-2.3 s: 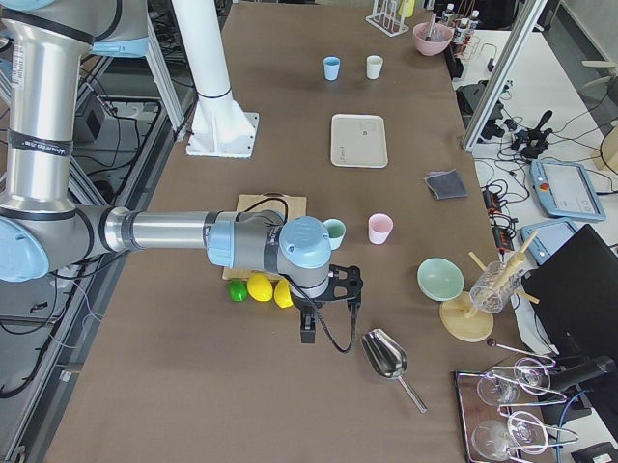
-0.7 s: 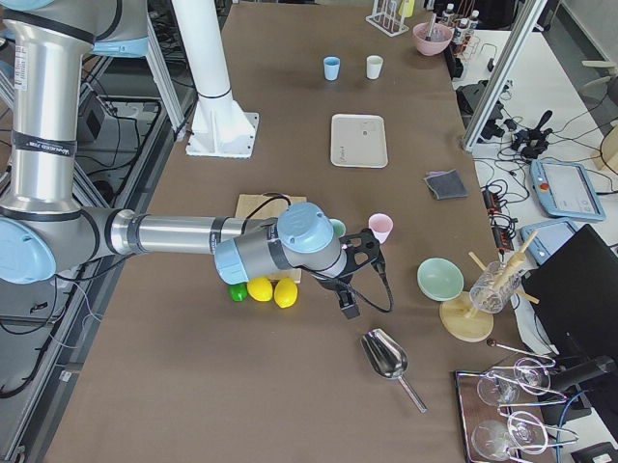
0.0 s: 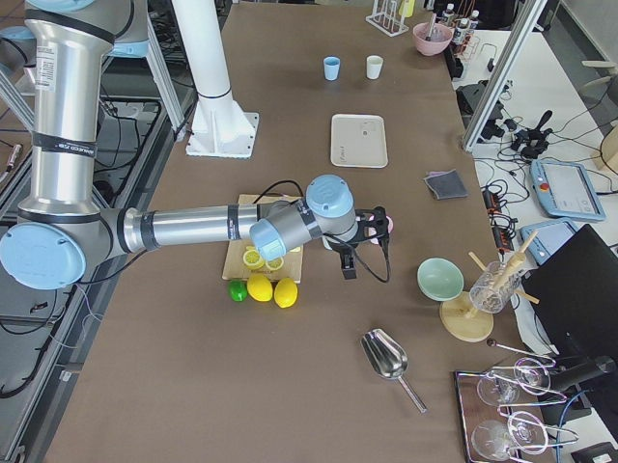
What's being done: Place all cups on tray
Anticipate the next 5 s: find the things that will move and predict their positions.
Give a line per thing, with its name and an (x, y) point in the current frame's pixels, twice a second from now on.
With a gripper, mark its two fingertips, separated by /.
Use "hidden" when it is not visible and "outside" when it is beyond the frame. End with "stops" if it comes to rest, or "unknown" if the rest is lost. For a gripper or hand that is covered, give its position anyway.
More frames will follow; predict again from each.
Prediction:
blue cup: (331, 68) (331, 68) (331, 68) (332, 71) (336, 79) (339, 88) (341, 99) (342, 112) stops
robot's left gripper: outside/(346, 0) (344, 29)/(341, 32) (337, 51)/(333, 56) (333, 60)/(331, 64) (332, 65)/(332, 65) (342, 75)/(342, 75) (341, 100)/(341, 101) (343, 107)/(343, 107) (344, 107)/(344, 112) (361, 70)/(359, 79) (367, 35)/(363, 43)
robot's right gripper: (349, 241)/(352, 272) (350, 228)/(349, 255) (350, 228)/(349, 254) (350, 228)/(349, 254) (349, 229)/(349, 255) (348, 229)/(348, 256) (349, 230)/(348, 256) (360, 225)/(360, 251) (381, 217)/(382, 242) (395, 212)/(397, 236) (385, 214)/(388, 236)

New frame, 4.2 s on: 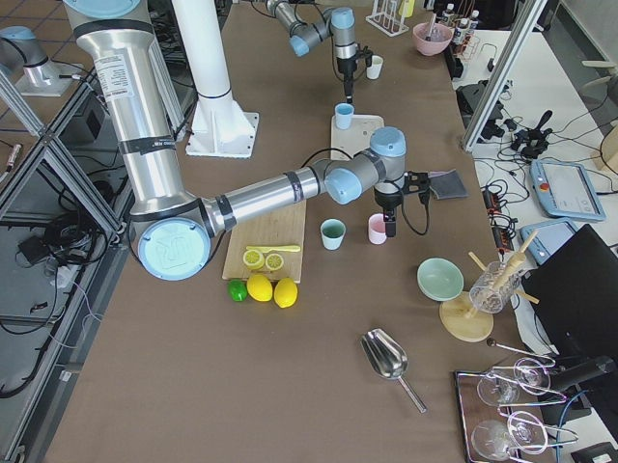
pink cup: (380, 229) (380, 229) (380, 229) (380, 229) (380, 213) (382, 178) (378, 145) (374, 145) stops
robot's left gripper: (350, 95)/(349, 103) (365, 47)/(361, 56) (368, 32)/(363, 41) (368, 31)/(363, 40) (368, 31)/(363, 40) (368, 31)/(363, 40) (368, 32)/(363, 41) (368, 32)/(363, 41) (369, 31)/(365, 40) (376, 32)/(371, 42) (381, 43)/(376, 52)
robot's right gripper: (389, 212)/(390, 236) (393, 214)/(396, 237) (379, 217)/(383, 238) (379, 228)/(383, 248) (382, 232)/(382, 235) (386, 193)/(386, 193) (377, 151)/(377, 151) (375, 144)/(373, 150) (389, 131)/(387, 149) (403, 148)/(405, 169) (397, 168)/(403, 191)

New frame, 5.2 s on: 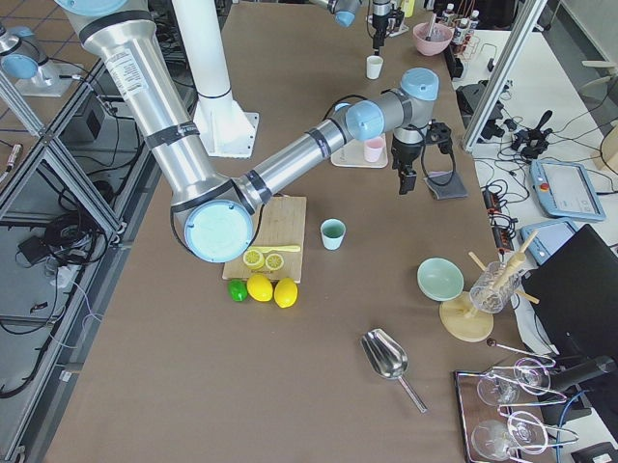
cream white cup: (374, 67) (374, 67) (374, 77) (374, 93) (374, 108) (373, 112) (372, 115) stops
mint green cup: (332, 233) (332, 233) (332, 233) (332, 233) (332, 233) (332, 233) (332, 233) (332, 233) (332, 233) (332, 233) (338, 203)
robot's left gripper: (380, 46)/(375, 55) (376, 56)/(371, 64) (376, 66)/(375, 67) (384, 78)/(384, 79) (375, 106)/(375, 107) (371, 115)/(370, 116) (386, 87)/(385, 95) (400, 27)/(395, 37) (398, 16)/(392, 25) stops
robot's right gripper: (395, 170)/(402, 193) (395, 171)/(402, 195) (395, 172)/(401, 196) (387, 188)/(394, 212) (381, 202)/(388, 227) (378, 208)/(385, 234) (375, 210)/(380, 236) (354, 220)/(355, 246) (336, 232)/(335, 256) (330, 235)/(331, 256) (335, 235)/(336, 238)

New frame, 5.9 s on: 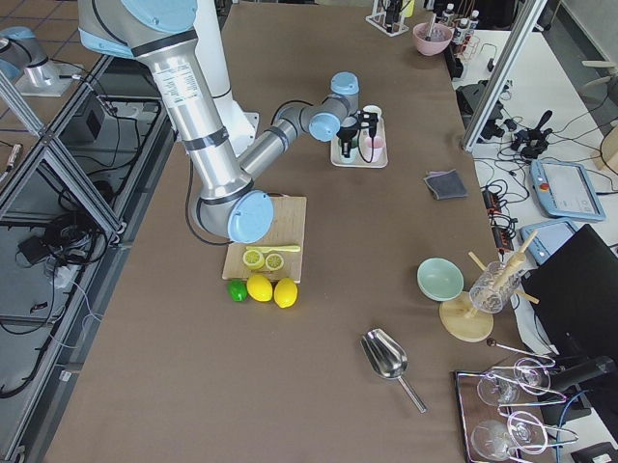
robot's left gripper: (394, 22)/(388, 32) (392, 25)/(387, 34) (392, 25)/(386, 34) (390, 5)/(385, 15) outside/(362, 1) outside outside stops
robot's right gripper: (348, 156)/(348, 157) (349, 145)/(349, 145) (357, 134)/(356, 146) (382, 139)/(383, 159) (382, 201)/(388, 227) (332, 267)/(336, 298) (322, 275)/(325, 308) stops

